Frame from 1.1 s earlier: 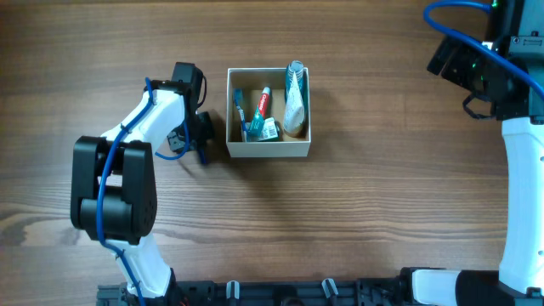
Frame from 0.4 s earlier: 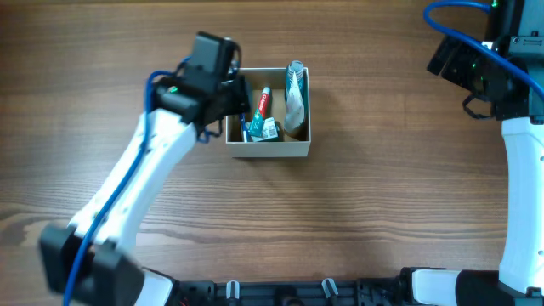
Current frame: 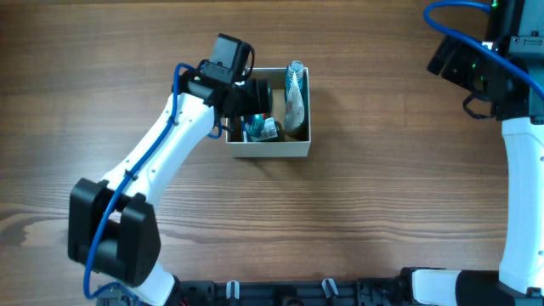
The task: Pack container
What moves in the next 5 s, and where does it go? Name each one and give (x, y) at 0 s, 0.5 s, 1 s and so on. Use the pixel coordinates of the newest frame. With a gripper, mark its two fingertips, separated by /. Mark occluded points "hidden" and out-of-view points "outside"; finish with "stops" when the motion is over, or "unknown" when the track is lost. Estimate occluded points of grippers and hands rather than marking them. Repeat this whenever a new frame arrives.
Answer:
robot's left gripper: (231, 103)/(266, 99) (159, 111)/(210, 100) (113, 163)/(170, 151) (78, 181)/(133, 160) (135, 193)/(175, 180) (141, 192)/(180, 181) stops
robot's right gripper: (444, 55)/(495, 78) (444, 55)/(495, 78) (444, 55)/(495, 78) (444, 55)/(495, 78) (444, 55)/(495, 78) (444, 55)/(495, 78) (444, 55)/(495, 78) (452, 55)/(506, 80) (439, 132)/(502, 135) (400, 180)/(450, 180) (392, 186)/(438, 186)

